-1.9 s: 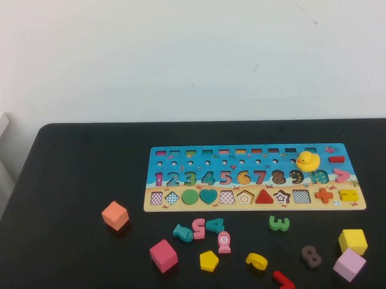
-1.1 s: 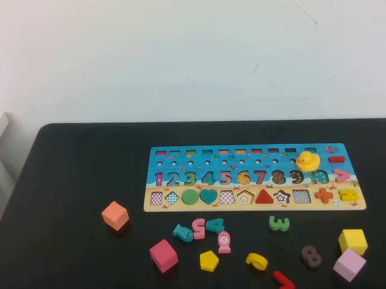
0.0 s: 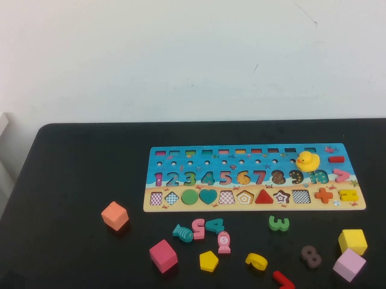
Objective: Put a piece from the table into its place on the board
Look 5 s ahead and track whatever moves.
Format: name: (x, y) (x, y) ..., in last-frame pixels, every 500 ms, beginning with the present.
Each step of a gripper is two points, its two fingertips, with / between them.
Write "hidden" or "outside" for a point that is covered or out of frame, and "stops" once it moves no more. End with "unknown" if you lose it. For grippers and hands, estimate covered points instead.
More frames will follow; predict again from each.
yellow pentagon piece: (209, 261) (209, 261) (209, 261) (209, 261) (209, 261) hidden hidden hidden (205, 264) (194, 253) hidden
robot's left gripper: (20, 279)/(20, 279) (52, 288)/(52, 288) (77, 203)/(77, 203) (142, 201)/(142, 201) (189, 219)/(189, 219) (199, 236)/(202, 263) (206, 248)/(205, 275) (210, 253)/(210, 280) (209, 259)/(210, 276) (195, 236)/(196, 254) (238, 168)/(244, 184)

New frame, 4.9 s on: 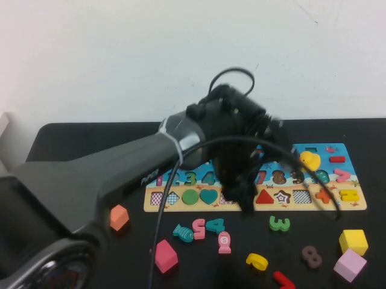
robot's left gripper: (228, 181)/(233, 198) (253, 175)/(261, 190) (239, 174)/(244, 188) (245, 171)/(249, 186) (243, 182)/(245, 196) (247, 183)/(249, 197) (250, 186)/(252, 200) (249, 188)/(251, 205) (247, 182)/(250, 202) (247, 138)/(249, 140) (234, 128)/(234, 128)

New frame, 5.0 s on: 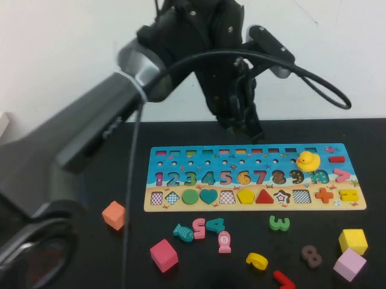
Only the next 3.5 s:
robot's left gripper: (234, 128)/(234, 128) (201, 210)/(201, 210) (143, 260)/(143, 260) (155, 237)/(155, 237) (80, 251)/(80, 252) outside outside outside

